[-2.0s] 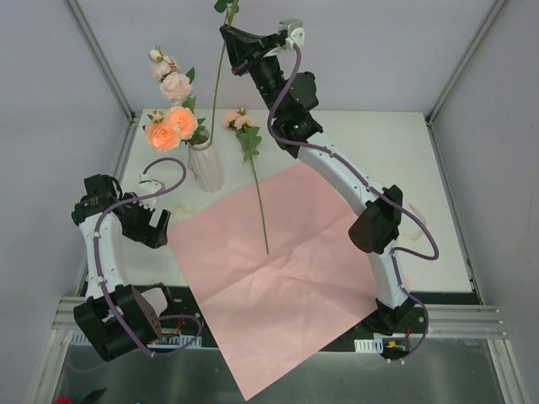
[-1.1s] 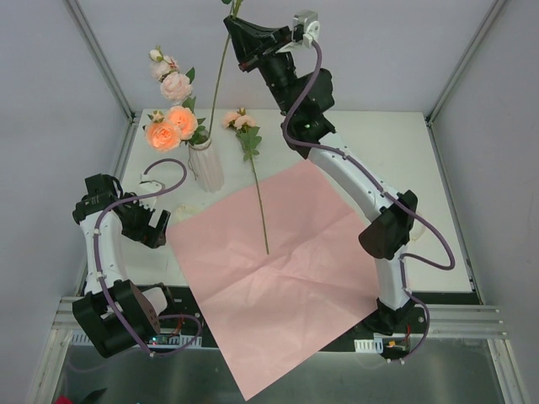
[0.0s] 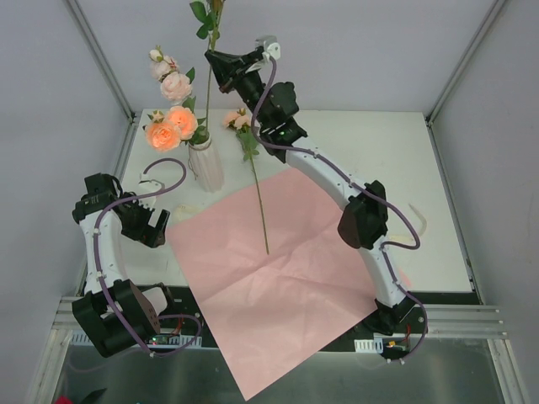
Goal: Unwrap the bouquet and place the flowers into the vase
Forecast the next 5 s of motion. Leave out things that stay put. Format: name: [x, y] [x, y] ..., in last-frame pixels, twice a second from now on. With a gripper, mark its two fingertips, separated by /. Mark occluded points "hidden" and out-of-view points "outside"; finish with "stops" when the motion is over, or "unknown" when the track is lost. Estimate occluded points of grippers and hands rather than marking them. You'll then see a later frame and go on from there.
tall peach rose stem with bud: [210, 49] [167, 77] [154, 74] [152, 74] stops
leafy peach rose stem: [251, 168] [251, 168] [251, 168] [251, 168] [251, 168] [250, 168] [249, 163] [254, 116] [255, 25] [223, 142] [235, 183]
robot's right gripper: [207, 53]/[207, 53] [192, 122]/[205, 115] [232, 130]/[245, 125] [254, 179]/[266, 175] [255, 180]/[265, 177] [256, 185]/[261, 183] [258, 185]/[258, 185] [259, 125]/[260, 125] [256, 25]/[256, 25] [234, 72]/[234, 71] [265, 146]/[283, 129]

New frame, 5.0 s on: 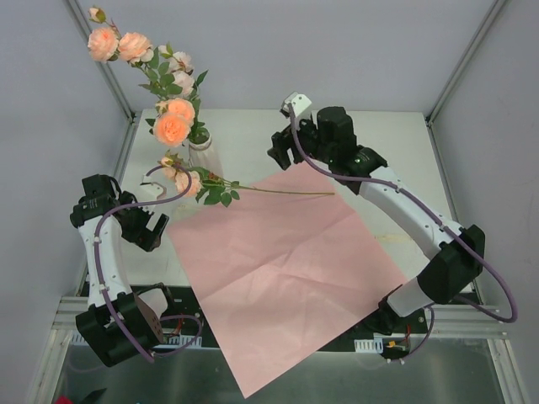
leafy peach rose stem: [236, 186] [236, 187] [236, 186] [233, 183] [234, 173] [251, 118] [262, 40] [245, 40] [245, 38] [244, 38] [237, 51]
robot's left gripper: [132, 226]/[158, 243] [132, 226]/[158, 243] [132, 226]/[158, 243] [132, 225]/[158, 242] [131, 224]/[157, 241] [131, 222]/[157, 239] [130, 218]/[159, 231] stops
robot's right gripper: [268, 152]/[286, 135] [283, 197]/[288, 169] [265, 203]/[265, 176] [250, 196]/[250, 190] [256, 180]/[256, 179] [278, 170]/[278, 169] [231, 39]/[232, 38] [214, 50]/[215, 49] [218, 46]/[218, 45] [218, 46]/[218, 45] [207, 61]/[207, 61]

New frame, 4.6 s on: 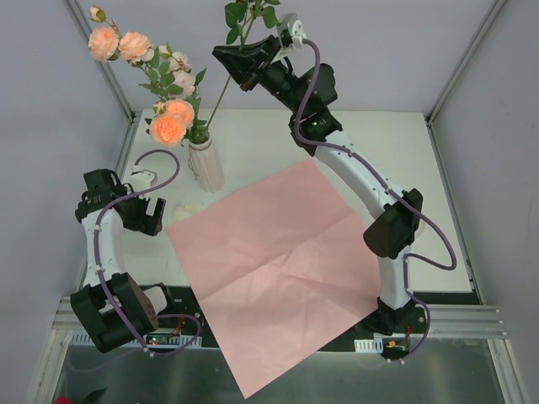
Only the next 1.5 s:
leafy peach rose stem: [243, 38] [235, 57] [227, 75] [220, 91]
robot's right gripper: [214, 49]/[215, 49] [200, 71]/[201, 70] [175, 109]/[188, 97] [214, 124]/[235, 109]

